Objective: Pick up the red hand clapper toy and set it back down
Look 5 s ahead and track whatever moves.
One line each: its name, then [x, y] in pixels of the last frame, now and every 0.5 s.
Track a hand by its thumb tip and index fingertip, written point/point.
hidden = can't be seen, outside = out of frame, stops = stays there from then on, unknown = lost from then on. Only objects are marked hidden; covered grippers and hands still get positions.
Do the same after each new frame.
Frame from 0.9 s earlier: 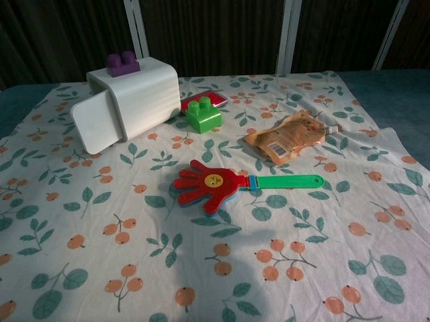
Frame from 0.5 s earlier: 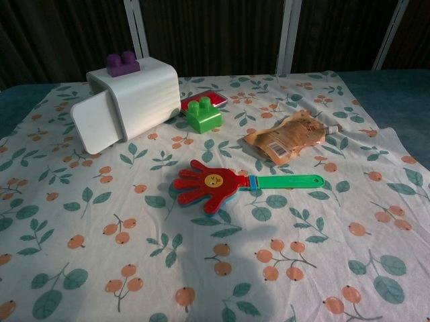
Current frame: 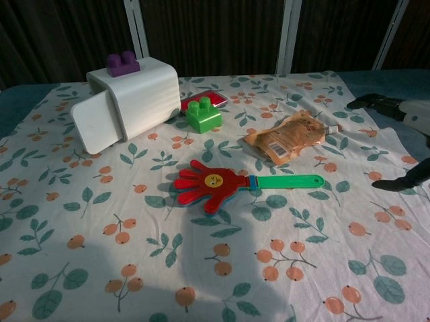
red hand clapper toy: [241, 184] [241, 184] [241, 184] [238, 184] [234, 183] [232, 177] [229, 172] [223, 159] [227, 98] [263, 51] [236, 108]
robot hand: [373, 184]/[347, 106] [298, 180]/[288, 156] [283, 185]/[277, 167] [271, 188]/[268, 174] [267, 188]/[264, 175] [263, 180]/[261, 167] [258, 174]/[257, 161] [253, 162]/[252, 149] [266, 116]/[265, 103] [305, 82]/[302, 72] [283, 121]/[279, 103]

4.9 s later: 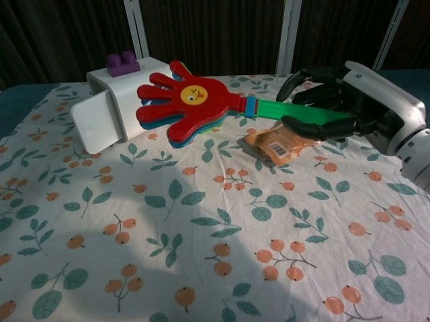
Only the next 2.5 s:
red hand clapper toy: [234, 106] [241, 115] [246, 134] [245, 186] [244, 193] [244, 193]
robot hand: [282, 119]/[278, 101] [285, 128]/[281, 112] [287, 145]/[282, 130] [288, 186]/[280, 160] [308, 193]/[288, 126] outside

